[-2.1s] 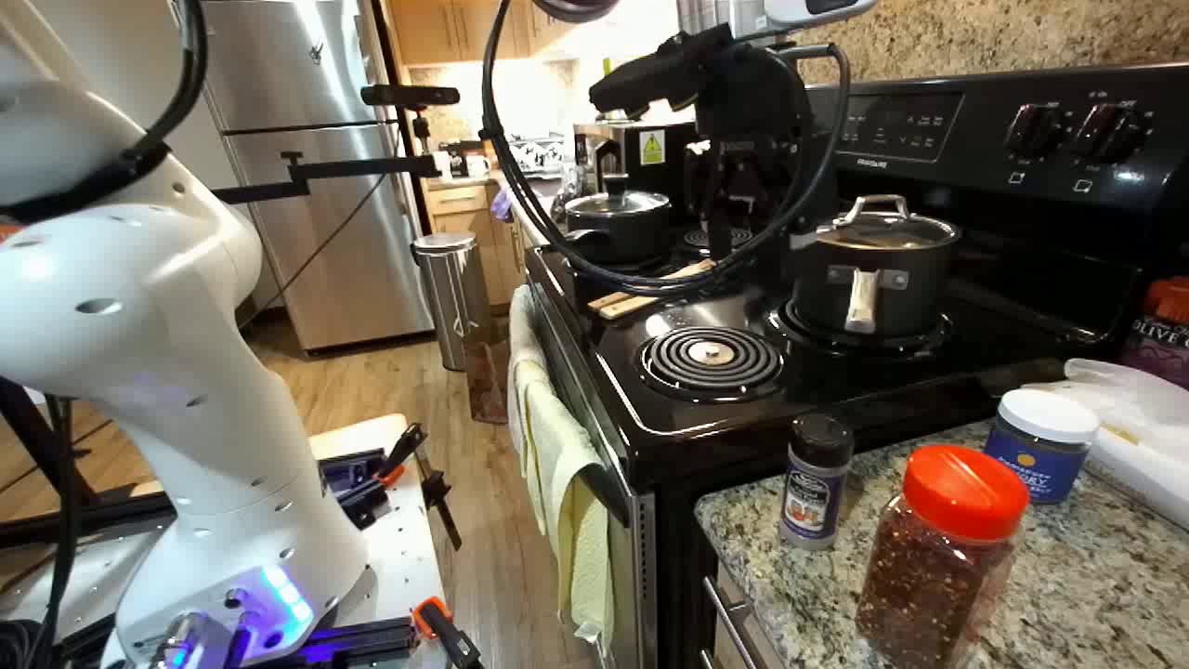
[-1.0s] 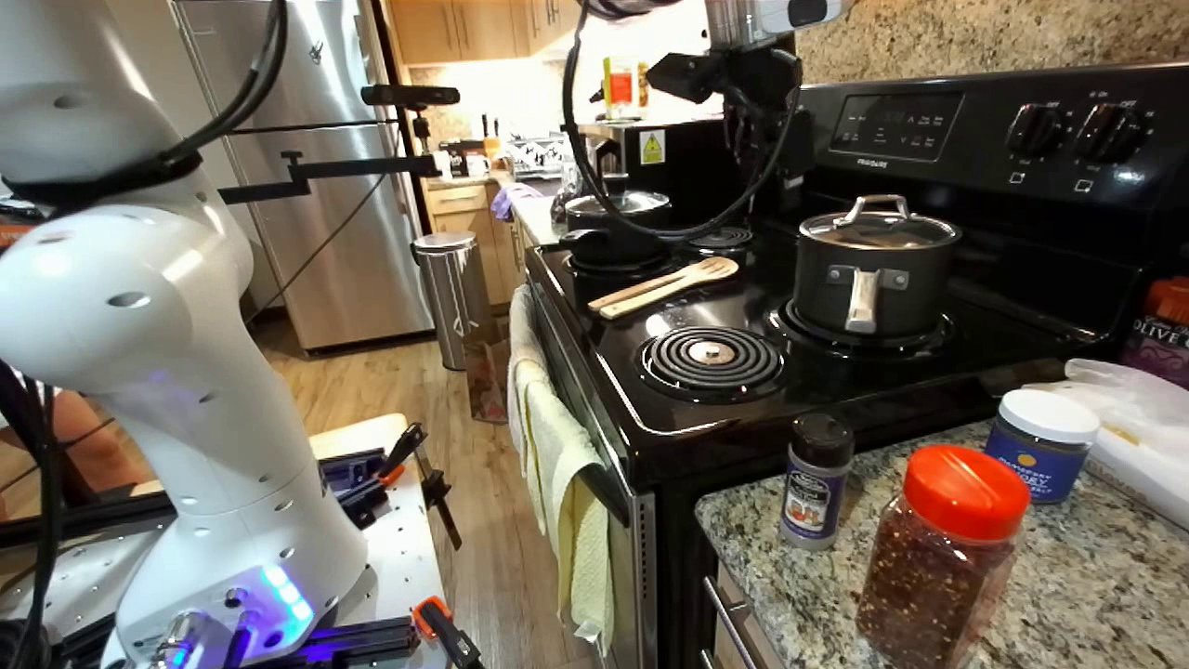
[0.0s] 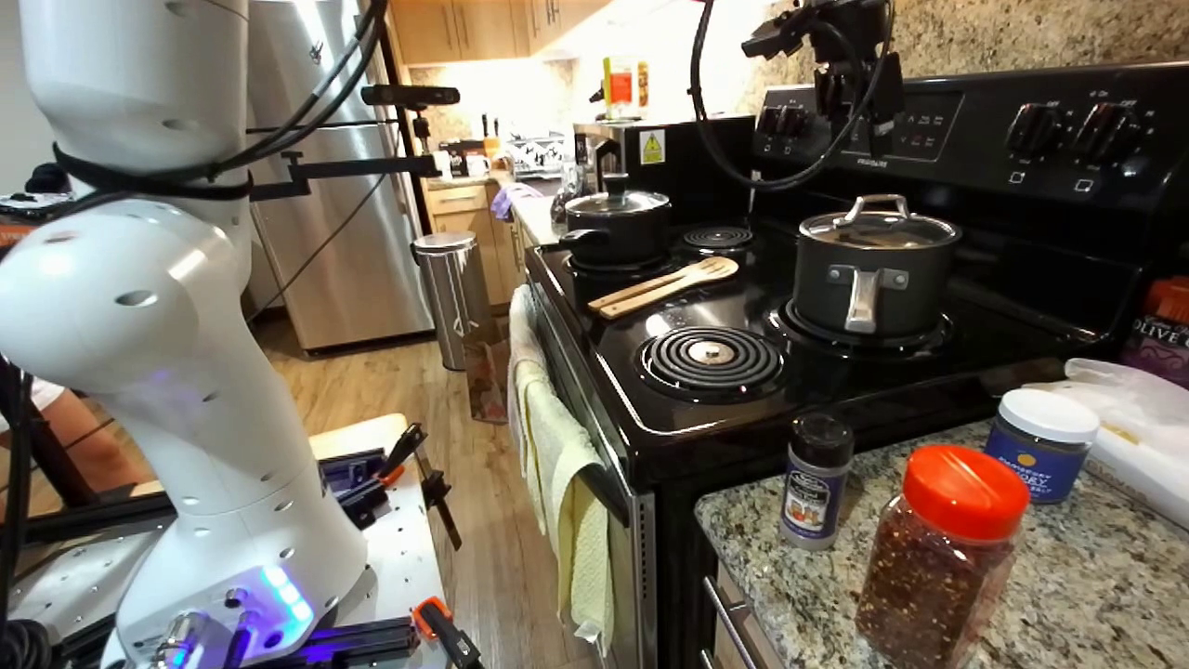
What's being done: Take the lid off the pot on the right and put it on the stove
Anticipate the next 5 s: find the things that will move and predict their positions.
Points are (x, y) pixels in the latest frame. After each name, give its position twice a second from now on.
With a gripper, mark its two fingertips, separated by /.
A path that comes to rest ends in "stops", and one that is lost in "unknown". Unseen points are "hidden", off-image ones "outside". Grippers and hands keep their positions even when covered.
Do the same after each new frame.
glass pot lid with metal loop handle: (879, 227) (879, 227) (879, 227) (879, 227) (879, 227) (881, 221) (885, 214) (891, 191) (888, 153) (844, 144) (790, 170)
gripper: (880, 156)/(845, 150) (888, 163)/(854, 156) (897, 180)/(866, 168) (892, 203)/(864, 189) (884, 221)/(866, 209) (881, 221)/(875, 217) (882, 219)/(876, 215) (887, 183)/(881, 180) (893, 141)/(886, 139) (839, 131)/(831, 131) (791, 165)/(783, 165)

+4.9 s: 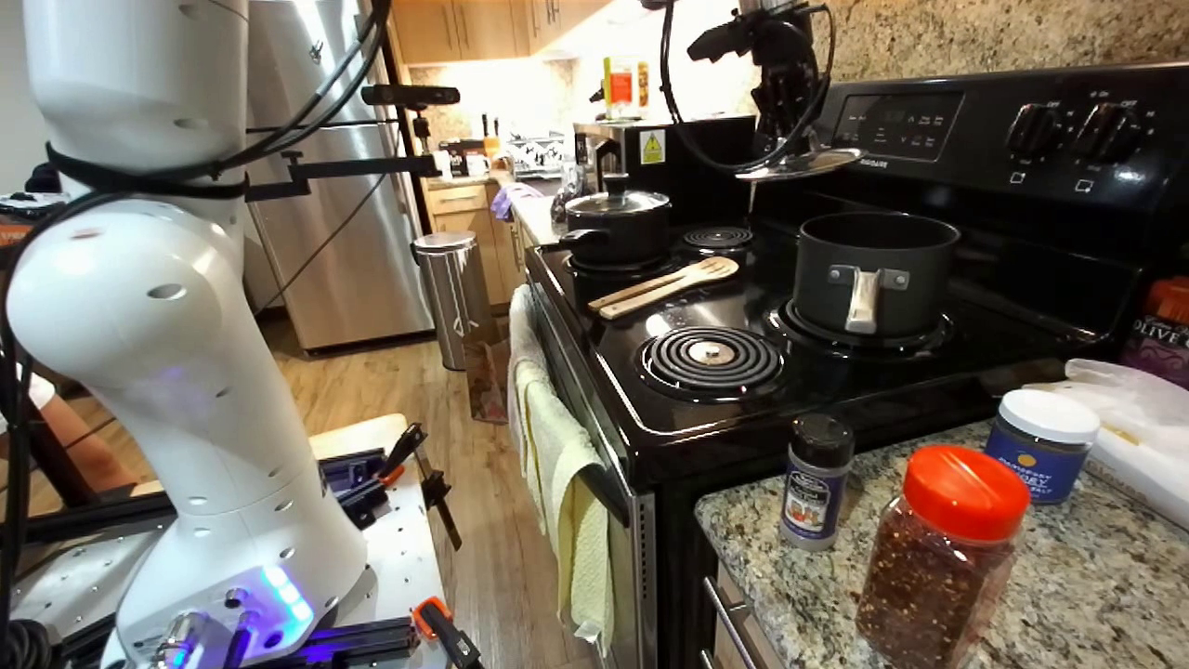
glass pot lid with metal loop handle: (797, 162) (769, 194) (748, 221) (735, 238) (727, 251) (726, 259) (725, 267) stops
gripper: (801, 154)/(793, 154) (768, 189)/(759, 188) (756, 215)/(747, 214) (736, 236)/(726, 235) (728, 248)/(718, 246) (732, 254)/(722, 252) (729, 263)/(719, 260) (728, 265)/(717, 262) (742, 265)/(709, 256) (778, 228)/(732, 222) (796, 185)/(751, 186)

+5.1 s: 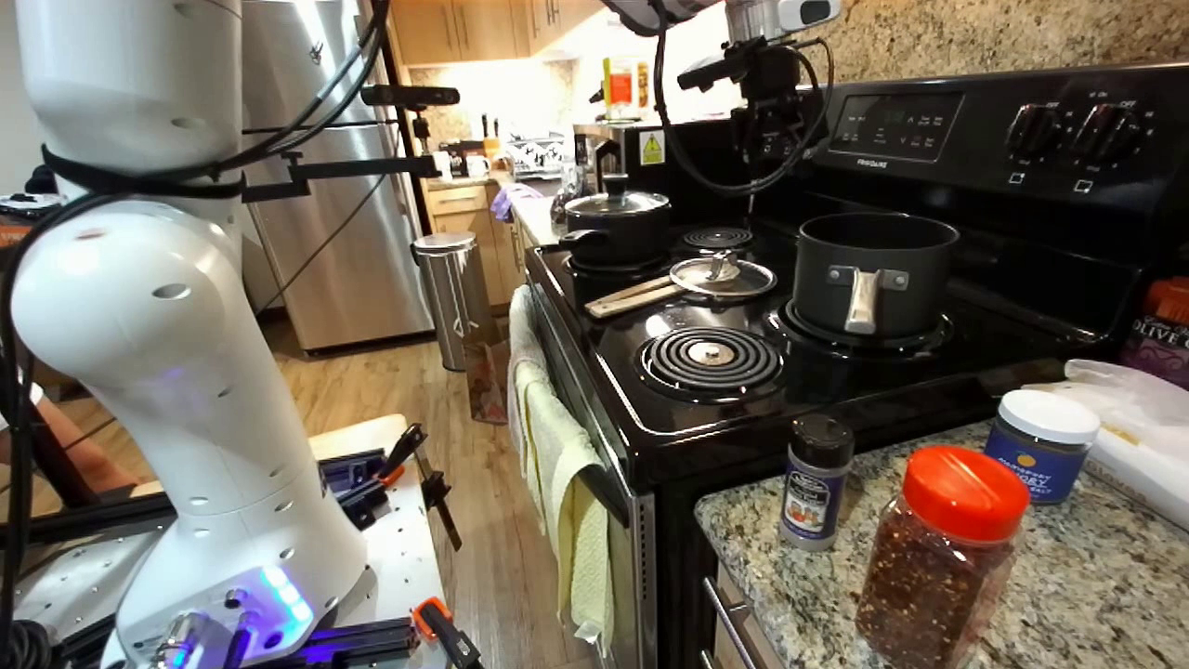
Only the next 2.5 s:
gripper: (805, 177)/(761, 178) (827, 174)/(781, 175) (775, 248)/(742, 233) (716, 298)/(692, 278) (691, 271)/(670, 255) (680, 251)/(656, 238)

